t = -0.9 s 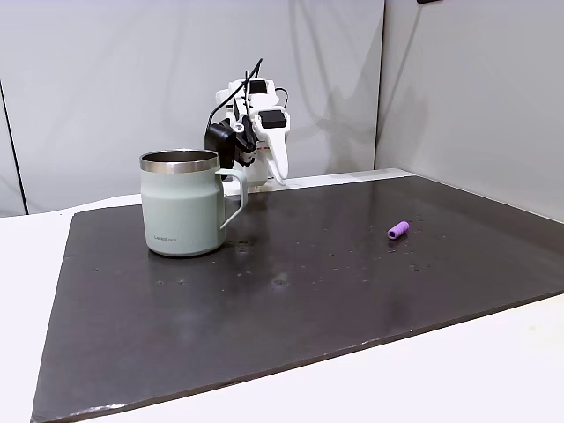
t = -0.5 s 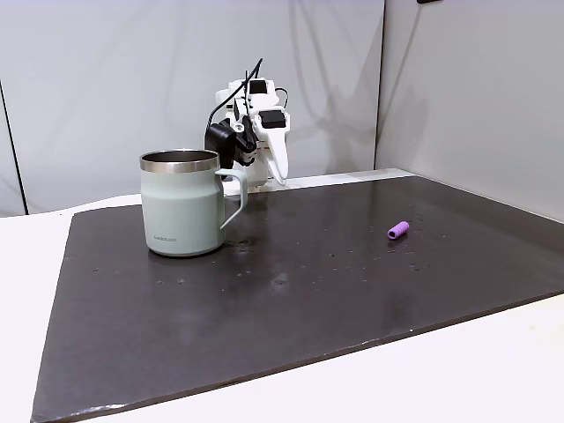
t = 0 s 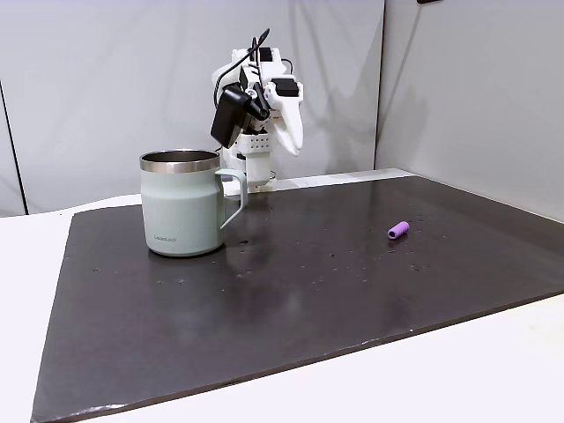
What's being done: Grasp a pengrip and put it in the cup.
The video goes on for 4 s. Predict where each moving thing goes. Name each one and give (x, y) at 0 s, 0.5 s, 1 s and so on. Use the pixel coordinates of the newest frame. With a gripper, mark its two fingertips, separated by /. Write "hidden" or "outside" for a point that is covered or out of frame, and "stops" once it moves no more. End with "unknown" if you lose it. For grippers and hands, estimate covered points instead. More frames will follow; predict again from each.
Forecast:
purple pen grip: (398, 230) (398, 230) (398, 230) (398, 230) (398, 231) (397, 231) (395, 187) (320, 94) (205, 82)
white robot gripper: (299, 148)/(296, 155) (357, 123)/(337, 138) (402, 157)/(375, 163) (402, 184)/(380, 186) (402, 210)/(384, 209) (403, 237)/(389, 232) (400, 193)/(388, 189) (322, 97)/(315, 98) (204, 84)/(207, 86)

